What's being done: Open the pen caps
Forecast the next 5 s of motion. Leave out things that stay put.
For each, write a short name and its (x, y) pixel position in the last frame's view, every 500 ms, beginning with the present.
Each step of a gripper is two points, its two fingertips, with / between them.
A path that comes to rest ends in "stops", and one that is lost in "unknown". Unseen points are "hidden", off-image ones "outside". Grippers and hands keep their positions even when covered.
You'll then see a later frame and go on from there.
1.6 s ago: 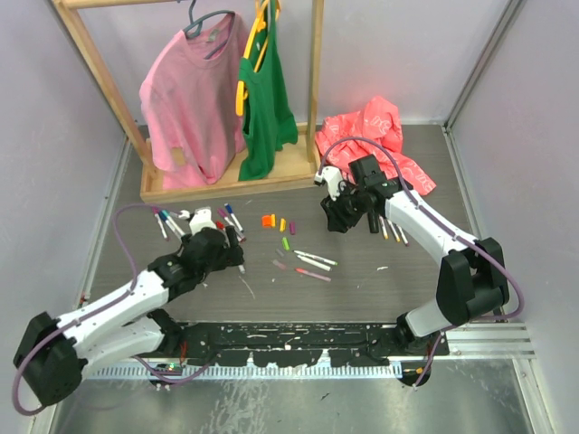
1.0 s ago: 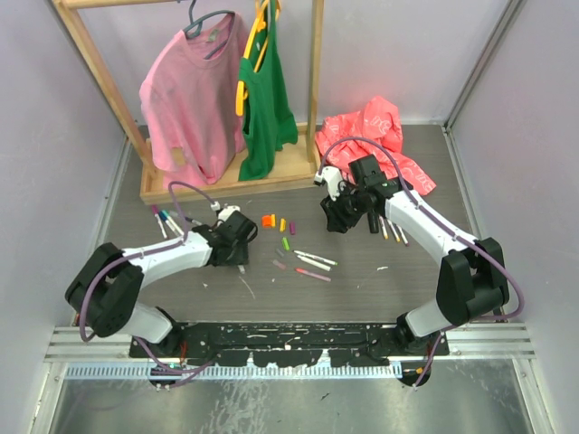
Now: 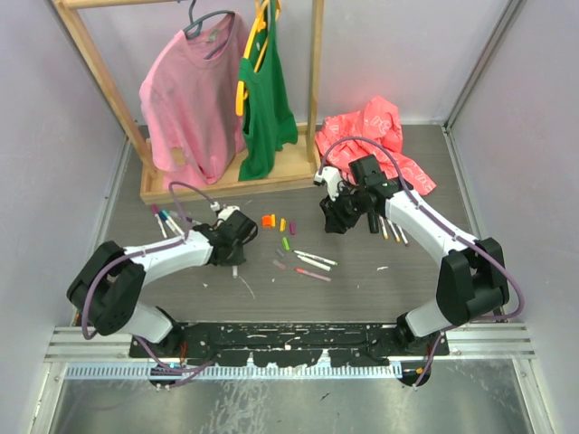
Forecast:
white pen with grey tip: (235, 260) (263, 241) (290, 222) (302, 211) (308, 206) (307, 209) (304, 219) (303, 224) (306, 230) (311, 236) (311, 233)
grey pen cap: hidden hidden (289, 198) (297, 190) (305, 188) (301, 192) hidden hidden hidden hidden hidden
robot's left gripper: (233, 261)/(235, 260) (251, 251)/(253, 251) (288, 220)/(289, 220) (303, 212)/(304, 213) (309, 211)/(311, 212) (290, 202)/(299, 202) (295, 202)/(302, 203) (302, 203)/(303, 203) (305, 215)/(306, 215) (303, 210)/(304, 211) (261, 173)/(262, 173)
robot's right gripper: (326, 230)/(332, 222) (317, 233)/(320, 225) (313, 232)/(314, 225) (307, 239)/(306, 227) (305, 230)/(305, 228) (306, 231)/(306, 229) (308, 241)/(308, 238) (307, 246)/(307, 243) (305, 244)/(304, 235) (303, 239)/(303, 236) (302, 240)/(302, 238)

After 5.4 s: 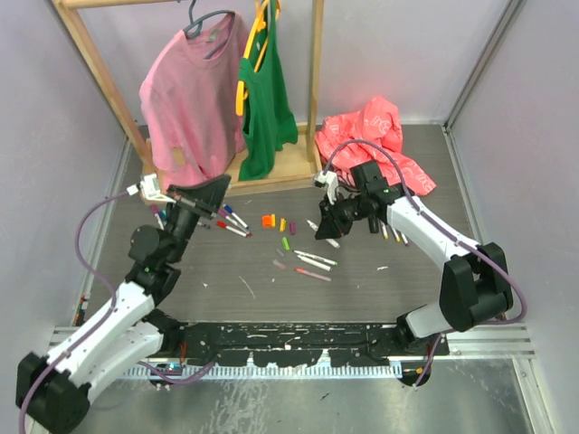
white pen with grey tip: (323, 234) (364, 242) (365, 254) (364, 259) (364, 264) (364, 267) stops
grey pen cap: hidden (225, 249) (224, 265) stops
robot's left gripper: (226, 175)/(227, 175) (224, 242)/(226, 241) (223, 262)/(225, 260) (224, 263)/(226, 261) (226, 262)/(228, 261) (227, 259)/(228, 257) (225, 261)/(227, 260) (224, 263)/(228, 258) (221, 265)/(228, 257) (215, 248)/(236, 236) (218, 239)/(239, 226)
robot's right gripper: (317, 236)/(319, 234) (360, 246)/(363, 244) (361, 257)/(363, 255) (360, 265)/(362, 263) (360, 269)/(362, 266) (360, 271)/(362, 268) (359, 272)/(362, 268) (358, 273)/(363, 268) (357, 274)/(363, 267) (357, 258)/(366, 247) (338, 205)/(358, 184)

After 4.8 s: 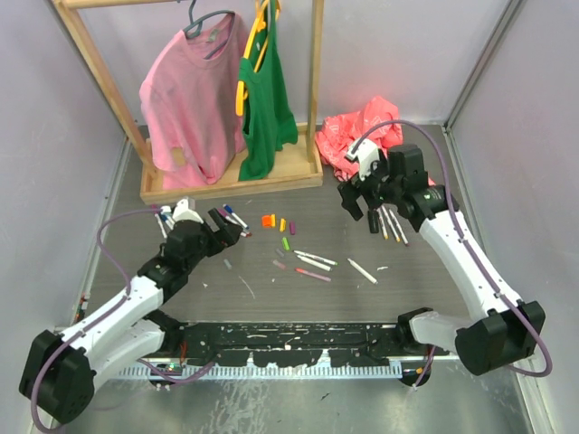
white pen with red tip: (233, 230) (233, 230) (233, 230) (233, 230) (232, 231) (231, 232) (230, 236) (240, 237) (269, 233) (297, 228) (313, 226)
red pen cap: hidden hidden hidden hidden hidden hidden hidden (234, 226) (262, 219) (290, 213) (307, 210)
robot's left gripper: (218, 237)/(240, 226) (225, 227)/(229, 223) (226, 231)/(232, 226) (227, 235)/(236, 229) (229, 237)/(236, 231) (231, 236)/(232, 235) (230, 244)/(231, 242) (240, 240)/(241, 238) (276, 228)/(277, 228) (305, 225)/(306, 226) (316, 229)/(317, 230)
robot's right gripper: (343, 205)/(366, 183) (336, 225)/(354, 206) (336, 222)/(353, 202) (335, 223)/(352, 203) (334, 224)/(351, 203) (334, 224)/(351, 203) (332, 225)/(347, 204) (324, 243)/(334, 222) (316, 248)/(321, 229) (310, 255)/(311, 236) (309, 251)/(311, 237)

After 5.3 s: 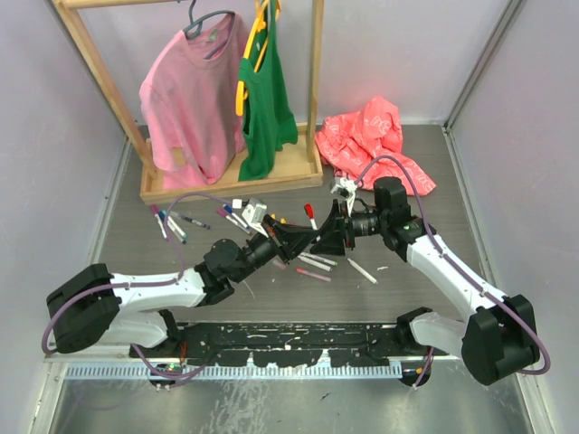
white pen with red tip: (314, 227) (314, 225) (314, 226) (314, 228) (313, 227) (312, 229) (316, 230) (320, 232) (324, 233) stops
red pen cap: (308, 211) (308, 210) (308, 210) (308, 212) (308, 213) (308, 215) (310, 217) (313, 220) stops
robot's left gripper: (316, 230)/(318, 231) (316, 229)/(317, 230) (302, 221)/(315, 229) (307, 215)/(316, 220) (312, 219)/(313, 219) (314, 221)/(315, 221) (309, 220)/(319, 226) (292, 224)/(306, 236) (304, 220)/(321, 228) (307, 214)/(317, 218) (323, 224)/(328, 225)
robot's right gripper: (310, 250)/(310, 241) (310, 248)/(310, 246) (310, 248)/(310, 246) (310, 252)/(310, 250) (311, 252)/(311, 241) (311, 245)/(311, 238) (312, 241)/(312, 240) (315, 244)/(315, 242) (324, 244)/(324, 242) stops

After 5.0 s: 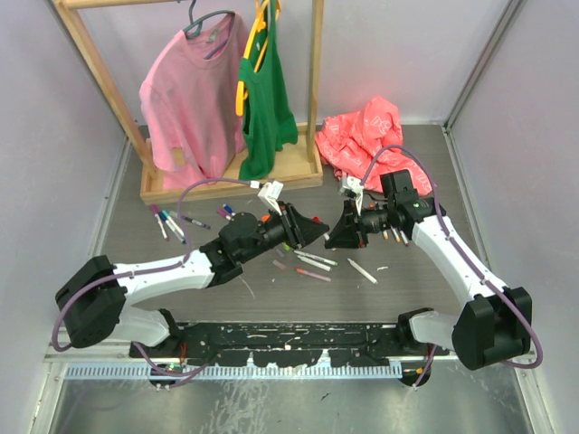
white pen with red tip: (325, 234) (324, 233) (324, 233) (322, 231) (325, 233) (347, 246) (370, 260) (371, 265) stops
red pen cap: (318, 222) (317, 222) (316, 221) (312, 221) (280, 202) (254, 211) (250, 249) (249, 253) (247, 257) (245, 263) (242, 265)
robot's left gripper: (323, 224)/(328, 225) (318, 220)/(324, 222) (318, 219)/(322, 220) (313, 217)/(316, 218) (264, 169)/(266, 168) (249, 220)/(252, 219) (248, 247)/(251, 246) (245, 248)/(248, 247) (244, 252)/(247, 250) (241, 262)/(244, 260) (240, 262)/(244, 261)
robot's right gripper: (325, 244)/(325, 242) (325, 243)/(325, 242) (325, 243)/(325, 241) (325, 241)/(325, 239) (324, 242)/(324, 240) (351, 248)/(352, 246) (376, 262)/(377, 261) (374, 270)/(375, 268) (373, 274)/(376, 270) (372, 273)/(378, 266) (373, 266)/(380, 258)

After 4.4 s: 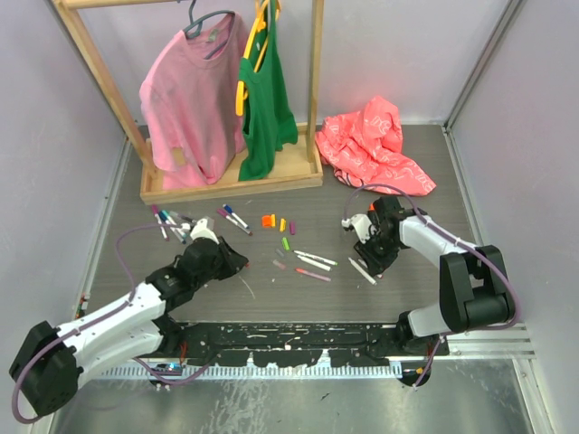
robot's left gripper: (242, 260)/(245, 259) (241, 259)/(245, 258) (236, 267)/(239, 266) (233, 263)/(236, 261) (230, 263)/(239, 259) (225, 246)/(247, 236) (224, 228)/(245, 216) (228, 232)/(244, 223) (230, 230)/(244, 223) (230, 232)/(243, 225) (233, 232)/(240, 228)
robot's right gripper: (372, 274)/(377, 268) (373, 266)/(380, 259) stops

